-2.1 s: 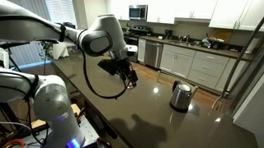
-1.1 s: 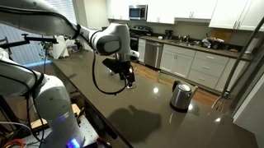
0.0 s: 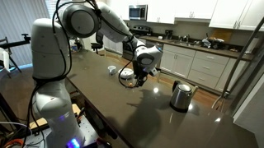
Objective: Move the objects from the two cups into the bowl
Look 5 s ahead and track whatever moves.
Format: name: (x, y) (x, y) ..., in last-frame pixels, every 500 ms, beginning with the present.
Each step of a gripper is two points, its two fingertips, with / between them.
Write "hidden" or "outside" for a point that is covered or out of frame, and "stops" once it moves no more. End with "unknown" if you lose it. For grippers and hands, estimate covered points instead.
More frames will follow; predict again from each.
gripper: (137, 87)/(135, 80) (137, 85)/(137, 78) (134, 90)/(137, 83) (130, 91)/(137, 85) (129, 86)/(136, 81) (129, 89)/(136, 85) (129, 89)/(137, 85) (128, 87)/(136, 84) (126, 85)/(134, 82) (125, 82)/(133, 80) (125, 81)/(132, 79)

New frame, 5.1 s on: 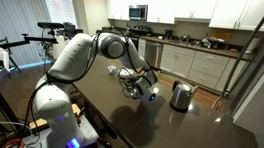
clear glass cup: (131, 83) (132, 81) (133, 80) (135, 78) (137, 77) (138, 75) (138, 73) (137, 71) (136, 71) stops
small orange pieces: hidden hidden hidden hidden hidden (138, 77) (138, 75) (137, 73) stops
gripper: (125, 81)/(132, 79) (126, 80)/(132, 78) (128, 78)/(134, 76) (131, 77)/(136, 75) (134, 76)/(139, 72) (135, 76)/(139, 72) (135, 75)/(139, 70) (136, 73)/(139, 68) (134, 71)/(137, 66) (132, 71)/(135, 66) (132, 71)/(135, 66)

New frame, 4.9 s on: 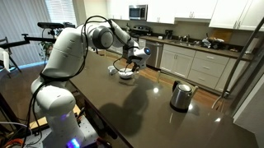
clear glass cup: (135, 70) (135, 70) (134, 70) (134, 69) (133, 68) (133, 67) (132, 64) (132, 61) (131, 60) (132, 65) (132, 68)
small orange pieces: (135, 72) (135, 71) (135, 71) (135, 70) (135, 69) (134, 68) (134, 65) (133, 61) (132, 61) (133, 65) (134, 68)
gripper: (132, 71)/(135, 66) (132, 72)/(134, 67) (132, 73)/(134, 68) (132, 73)/(133, 67) (130, 73)/(130, 67) (131, 71)/(130, 65) (131, 70)/(130, 64) (130, 65)/(129, 59) (129, 65)/(128, 59) (129, 69)/(128, 63) (131, 72)/(129, 67)

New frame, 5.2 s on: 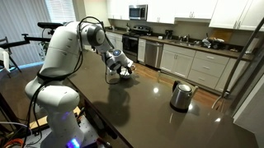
clear glass cup: (132, 69) (132, 66) (131, 62) (130, 60) (131, 62) (131, 65) (131, 67) (131, 69) (132, 70) (132, 71) hidden
small orange pieces: (134, 68) (132, 66) (128, 68) (125, 74) stops
gripper: (131, 73)/(130, 67) (132, 70)/(129, 65) (131, 66)/(129, 60) (129, 65)/(126, 59) (130, 66)/(129, 60) (129, 68)/(130, 62) (129, 69)/(132, 63) (129, 70)/(133, 64) (129, 71)/(133, 65) (130, 72)/(134, 67) (132, 72)/(138, 68)

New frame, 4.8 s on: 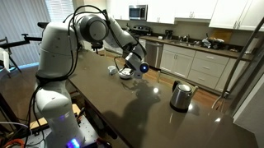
gripper: (131, 71)/(137, 66) (133, 74)/(139, 71) (134, 77)/(141, 75) (134, 80)/(141, 78) (135, 80)/(142, 79) (136, 81)/(143, 79) (136, 81)/(144, 79) (137, 82)/(145, 80) (136, 78)/(144, 75) (132, 75)/(139, 71) (126, 70)/(132, 64)

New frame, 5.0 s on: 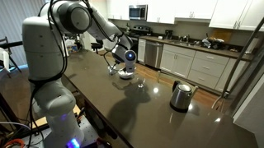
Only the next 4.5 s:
gripper: (126, 70)/(132, 64) (122, 69)/(125, 61) (116, 70)/(118, 62) (112, 68)/(115, 61) (109, 71)/(114, 65) (109, 71)/(115, 66) (109, 70)/(115, 66) (109, 70)/(115, 66) stops

